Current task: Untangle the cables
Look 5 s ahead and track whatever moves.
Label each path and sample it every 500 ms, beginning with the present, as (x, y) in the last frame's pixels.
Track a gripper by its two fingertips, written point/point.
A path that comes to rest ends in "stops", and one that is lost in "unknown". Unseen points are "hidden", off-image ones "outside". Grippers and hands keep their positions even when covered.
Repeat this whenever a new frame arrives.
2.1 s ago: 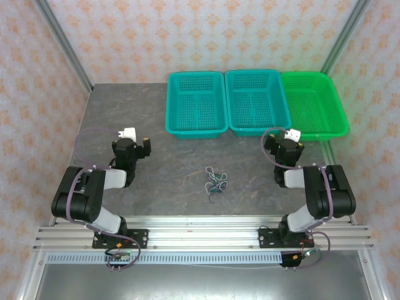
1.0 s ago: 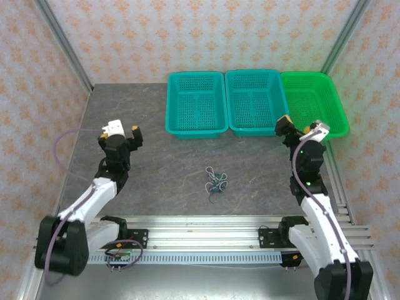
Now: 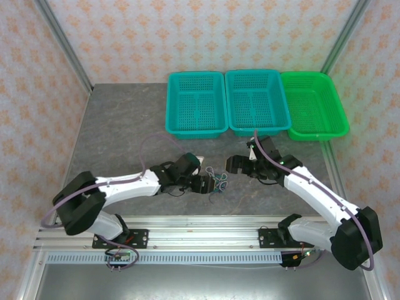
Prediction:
white cable: (214, 179) (214, 178) (213, 177) (214, 176) (217, 174) (216, 172) (199, 175) (168, 186) (180, 154) (193, 123) (200, 104)
white cable: (217, 180) (217, 179) (226, 175) (239, 168) (240, 160) (243, 159) (256, 163) (264, 169) (252, 169) (241, 169) (229, 169)
white cable: (218, 181) (219, 181) (227, 176) (240, 168) (240, 160) (244, 159) (257, 163) (264, 169) (253, 169) (242, 169) (230, 169)
green cable: (217, 184) (217, 184) (225, 178) (238, 170) (238, 162) (241, 162) (254, 164) (261, 171) (250, 171) (238, 171) (227, 172)
dark blue cable: (215, 189) (215, 188) (223, 182) (237, 172) (238, 162) (241, 162) (253, 166) (261, 172) (250, 173) (239, 173) (228, 174)
robot's left gripper: (199, 183)/(212, 185) (210, 183)/(210, 183) (181, 171)/(181, 171) (166, 180)/(170, 179) (193, 176)/(204, 183) (220, 179)/(222, 180) (190, 161)/(190, 161) (169, 160)/(169, 160) (175, 106)/(175, 106) (192, 67)/(192, 67) (182, 88)/(196, 87)
robot's right gripper: (229, 166)/(249, 170) (218, 176)/(233, 179) (239, 169)/(240, 169) (257, 168)/(257, 169) (243, 158)/(243, 158) (241, 157)/(242, 157) (277, 163)/(278, 163) (272, 168)/(273, 169) (236, 169)/(237, 169) stops

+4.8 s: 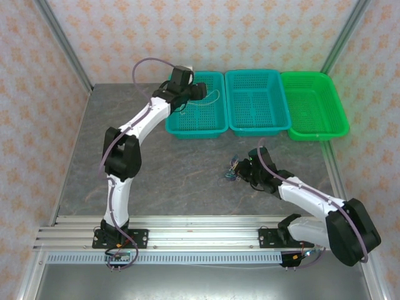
white cable: (234, 169) (222, 170) (210, 171) (202, 176) (203, 174) (203, 174) (199, 173) (211, 186) (218, 186) (223, 182) (228, 178)
white cable: (235, 169) (223, 170) (210, 171) (203, 176) (204, 174) (205, 174) (200, 173) (230, 174) (234, 173) (229, 171) (225, 169)
green cable: (231, 171) (220, 173) (208, 174) (201, 177) (202, 177) (203, 177) (200, 176) (228, 177) (232, 175) (227, 172) (222, 169)
dark blue cable: (233, 173) (221, 175) (209, 176) (202, 181) (204, 181) (204, 181) (201, 180) (229, 180) (232, 178) (228, 175) (224, 173)
robot's left gripper: (189, 89)/(202, 88) (168, 107)/(182, 109) (176, 169)/(188, 171) (182, 175)/(193, 176) (187, 166)/(194, 164) (195, 166)/(195, 166) (192, 165)/(192, 165) (166, 163)/(166, 163) (187, 170)/(197, 171) (210, 177)/(222, 178) (223, 166)/(224, 165)
robot's right gripper: (237, 168)/(238, 169) (225, 166)/(226, 166) (204, 169)/(205, 170) (205, 167)/(217, 172) (212, 164)/(222, 168) (212, 166)/(222, 170) (202, 170)/(206, 170) (245, 168)/(246, 169) (233, 167)/(235, 167) (231, 165)/(233, 165) (230, 163)/(231, 164)

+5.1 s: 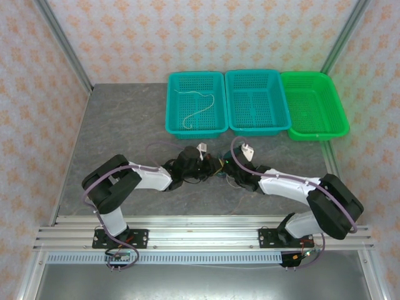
white cable: (229, 177) (217, 168) (230, 183) (236, 190) (237, 191) (236, 191) (235, 191) (235, 191) (225, 182) (201, 161) (190, 121)
white cable: (224, 169) (238, 167) (260, 173) (254, 169) (244, 168) (241, 167) (240, 167) (241, 167) (246, 167) (252, 168) (237, 169)
green cable: (221, 168) (236, 167) (259, 174) (251, 168) (241, 166) (238, 166) (236, 166) (238, 165) (244, 166) (248, 167) (232, 168)
dark blue cable: (223, 172) (237, 172) (259, 176) (252, 175) (243, 174) (240, 173) (239, 173) (240, 173) (244, 173) (249, 175) (234, 176)
robot's left gripper: (223, 165)/(223, 165) (198, 156)/(198, 156) (160, 155)/(160, 155) (189, 159)/(195, 159) (222, 178)/(232, 180) (224, 173)/(224, 173) (222, 163)/(228, 166) (230, 168)/(230, 168) (208, 159)/(208, 159) (180, 153)/(180, 153) (180, 86)/(180, 86)
robot's right gripper: (229, 163)/(230, 163) (244, 161)/(245, 162) (280, 176)/(281, 178) (262, 167)/(263, 168) (250, 164)/(251, 165) (246, 163)/(247, 164) (245, 163)/(246, 164) (245, 163)/(246, 163) (268, 167)/(269, 167) (281, 168)/(281, 169) (237, 166)/(238, 166)

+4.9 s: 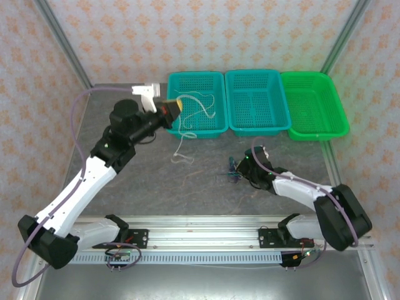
white cable: (188, 127) (197, 94) (195, 111) (194, 117) stops
white cable: (238, 169) (234, 170) (234, 170) (214, 176) (211, 174) (212, 172) (212, 172) (212, 171) (211, 171) (215, 169) (222, 165)
green cable: (233, 168) (228, 169) (229, 170) (211, 178) (207, 179) (209, 179) (210, 177) (211, 175) (211, 175) (208, 173) (204, 169)
dark blue cable: (234, 176) (230, 177) (229, 179) (214, 184) (211, 185) (213, 185) (215, 181) (217, 178) (217, 180) (214, 179) (208, 175)
robot's left gripper: (180, 102)/(180, 102) (188, 57)/(188, 57) (187, 93)/(198, 90) (185, 125)/(197, 126) (189, 158)/(201, 158) (198, 168)/(209, 167) (203, 175)/(203, 175) (200, 175)/(200, 175) (202, 169)/(202, 169) (201, 171)/(201, 171) (192, 166)/(192, 166)
robot's right gripper: (242, 166)/(242, 167) (235, 167)/(236, 167) (240, 168)/(241, 169) (207, 169)/(217, 171) (221, 163)/(230, 164) (216, 168)/(219, 168) (223, 163)/(223, 163) (253, 154)/(255, 155) (216, 160)/(230, 161) (220, 166)/(220, 166) (238, 157)/(238, 157)

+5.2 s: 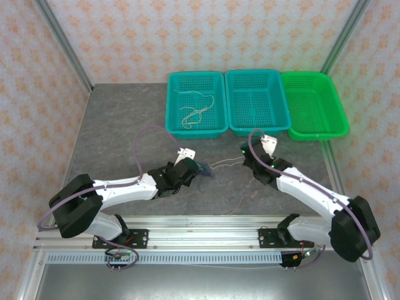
white cable: (224, 164) (232, 161) (292, 163) (275, 139) (245, 101) (219, 87) (196, 108) (195, 116) stops
green cable: (202, 168) (194, 168) (171, 168) (174, 170) (172, 171) (171, 171) (171, 171) (171, 171) (171, 171) (174, 171) (176, 171)
dark blue cable: (206, 174) (199, 173) (177, 174) (181, 174) stops
robot's left gripper: (185, 165)/(185, 165) (173, 166)/(173, 166) (155, 168)/(155, 168) (155, 165)/(172, 165) (141, 155)/(162, 152) (139, 160)/(160, 156) (139, 161)/(160, 156) (142, 166)/(162, 160) (161, 174)/(170, 172) (174, 183)/(182, 181) (180, 182)/(181, 182)
robot's right gripper: (258, 155)/(258, 155) (297, 154)/(297, 154) (319, 157)/(319, 157) (288, 140)/(288, 140) (271, 64)/(271, 64) (223, 49)/(223, 49) (209, 104)/(215, 107) (208, 89)/(218, 94) (223, 136)/(233, 137) (213, 152)/(223, 153) (211, 150)/(221, 151)

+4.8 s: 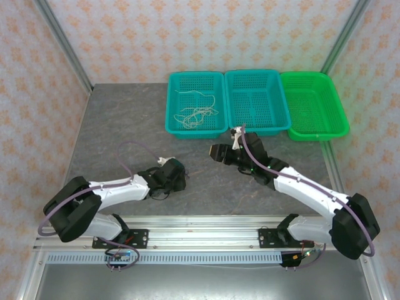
green cable: (176, 171) (177, 171) (201, 174) (200, 176) (203, 173) (213, 175) (219, 176) (219, 178) stops
dark blue cable: (181, 174) (182, 175) (198, 171) (198, 176) (200, 171) (210, 171) (215, 172) (213, 174) stops
robot's left gripper: (176, 182)/(182, 181) (184, 179)/(184, 179) (193, 167)/(193, 167) (195, 170)/(195, 170) (188, 161)/(188, 161) (160, 161)/(160, 161) (175, 180)/(182, 181) (191, 161)/(199, 168) (205, 163)/(205, 164) (200, 160)/(208, 167) (209, 165)/(209, 165)
robot's right gripper: (212, 149)/(222, 150) (208, 151)/(218, 153) (204, 165)/(215, 165) (194, 186)/(203, 170) (193, 163)/(196, 160) (210, 159)/(212, 158) (209, 155)/(209, 155) (208, 162)/(209, 161) (207, 169)/(207, 168) stops

